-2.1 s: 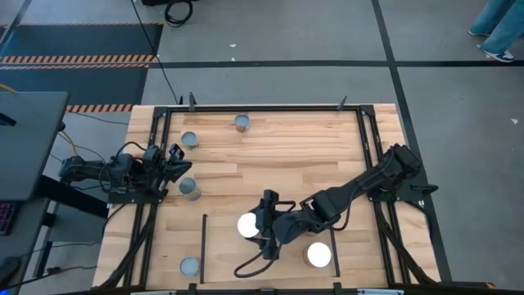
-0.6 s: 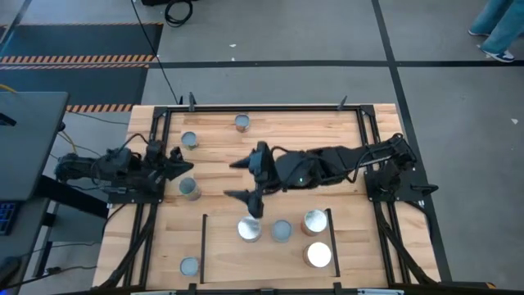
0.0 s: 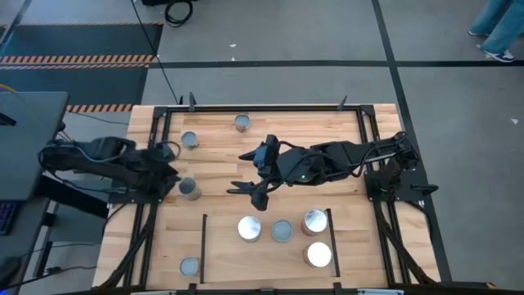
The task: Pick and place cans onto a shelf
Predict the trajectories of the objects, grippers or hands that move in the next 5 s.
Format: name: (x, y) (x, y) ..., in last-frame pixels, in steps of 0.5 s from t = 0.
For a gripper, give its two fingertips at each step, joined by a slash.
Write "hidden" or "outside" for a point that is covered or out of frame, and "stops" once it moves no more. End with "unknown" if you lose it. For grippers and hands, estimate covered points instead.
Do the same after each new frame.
tall can with yellow and blue label: (190, 188) hidden hidden hidden (198, 208) (206, 232) (226, 261) (235, 268) (238, 264) hidden (237, 261)
robot's left gripper: (179, 174)/(182, 180) (177, 179)/(188, 191) (185, 181)/(195, 195) (191, 184)/(200, 197) (193, 188)/(198, 205) (211, 232)/(207, 255) (239, 261)/(231, 285) (238, 253)/(230, 278) (240, 256)/(231, 280) (246, 251)/(238, 277) (241, 253)/(231, 280)
robot's right gripper: (231, 182)/(239, 158) (235, 186)/(243, 161) (236, 188)/(243, 164) (244, 195)/(250, 171) (258, 199)/(262, 174) (270, 225)/(271, 198) (280, 230)/(279, 202) stops

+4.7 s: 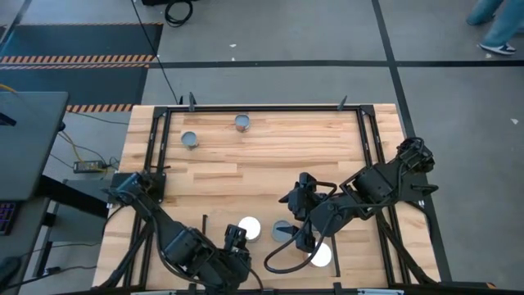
tall can with yellow and blue label: hidden (237, 261) (237, 261) (246, 261) (250, 259) stops
robot's left gripper: (247, 251)/(239, 277) (221, 242)/(214, 268) (225, 251)/(221, 267) (238, 252)/(237, 263) (237, 241)/(236, 252) (238, 227)/(239, 237) (236, 221)/(237, 232) (230, 218)/(231, 228) (221, 194)/(224, 205) stops
robot's right gripper: (277, 230)/(279, 203) (276, 229)/(279, 202) (275, 228)/(278, 201) (275, 230)/(278, 203) (271, 240)/(272, 213) (264, 237)/(265, 211) (260, 230)/(261, 206) (265, 235)/(265, 211) (279, 228)/(281, 205) stops

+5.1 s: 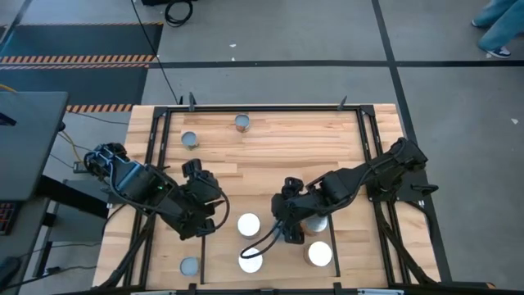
short can with grey lid: (190, 140) hidden hidden hidden hidden (190, 140) (191, 138) (225, 145) (247, 183) (269, 222) (278, 229)
robot's left gripper: (221, 189)/(223, 201) (199, 149)/(206, 159) (177, 143)/(195, 144) (181, 146)/(196, 142) (183, 140)/(199, 139) (183, 134)/(198, 133) (193, 134)/(206, 136) (224, 139)/(234, 150) (262, 197)/(266, 219) (284, 231)/(285, 256) (275, 208)/(280, 230)
robot's right gripper: (277, 228)/(278, 205) (281, 201)/(284, 176) (291, 191)/(293, 164) (282, 172)/(288, 147) (275, 152)/(282, 128) (274, 147)/(282, 124) (279, 149)/(288, 127) (286, 173)/(293, 149) (312, 169)/(320, 146) (313, 172)/(321, 149) (299, 230)/(301, 204)

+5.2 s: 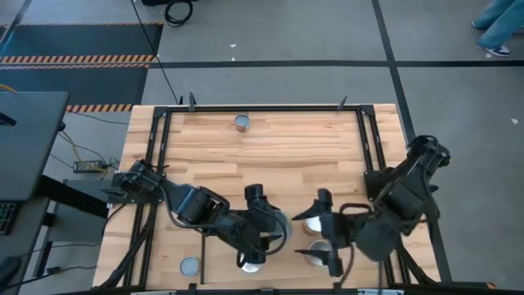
short can with grey lid: (278, 225) (276, 222) (277, 222) (280, 221) (280, 221) (278, 219) (279, 240) (279, 261) stops
robot's left gripper: (279, 213)/(280, 235) (281, 208)/(281, 230) (282, 209)/(283, 232) (286, 208)/(287, 230) (284, 204)/(286, 229) (269, 199)/(269, 226) (230, 162)/(236, 189) (225, 155)/(232, 182) stops
robot's right gripper: (293, 246)/(291, 215) (282, 236)/(281, 207) (280, 232)/(278, 204) (281, 231)/(279, 204) (281, 228)/(279, 206) (282, 230)/(280, 208) (280, 255)/(277, 233) (283, 272)/(280, 249) (283, 277)/(280, 255) stops

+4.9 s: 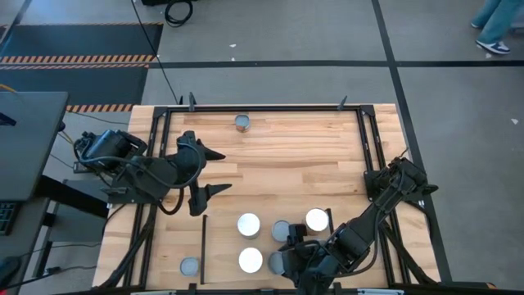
robot's right gripper: (282, 276)/(279, 252) (283, 274)/(279, 251) (283, 272)/(280, 250) (284, 275)/(281, 248) (282, 273)/(278, 246) (282, 261)/(277, 235) (278, 254)/(276, 229) stops

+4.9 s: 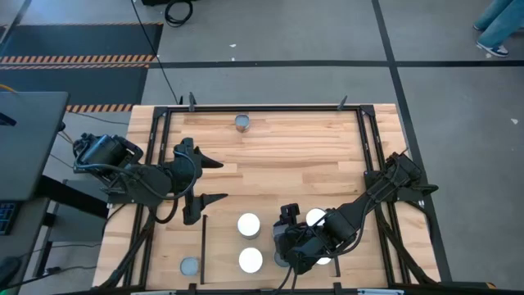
robot's left gripper: (224, 167)/(228, 195) (223, 167)/(228, 195) (223, 167)/(228, 195) (223, 167)/(228, 195) (223, 168)/(228, 196) (223, 168)/(228, 196) (222, 164)/(226, 193) (200, 132)/(212, 151) (214, 141)/(226, 152) (226, 137)/(237, 147) (224, 129)/(236, 138)
robot's right gripper: (279, 250)/(275, 226) (279, 249)/(274, 225) (278, 249)/(274, 225) (277, 250)/(273, 226) (278, 249)/(274, 225) (278, 249)/(274, 225) (270, 237)/(270, 210) (287, 201)/(292, 173) (297, 191)/(301, 164) (290, 148)/(301, 127) (292, 111)/(306, 94)

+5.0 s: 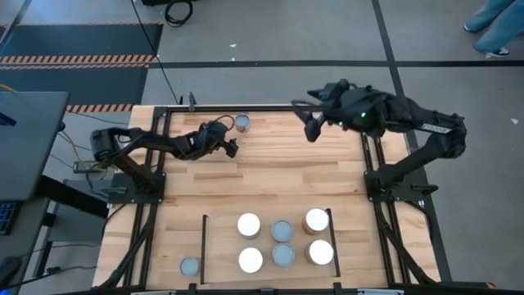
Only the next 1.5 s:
robot's right gripper: (292, 111)/(306, 94) (307, 94)/(322, 78) stops

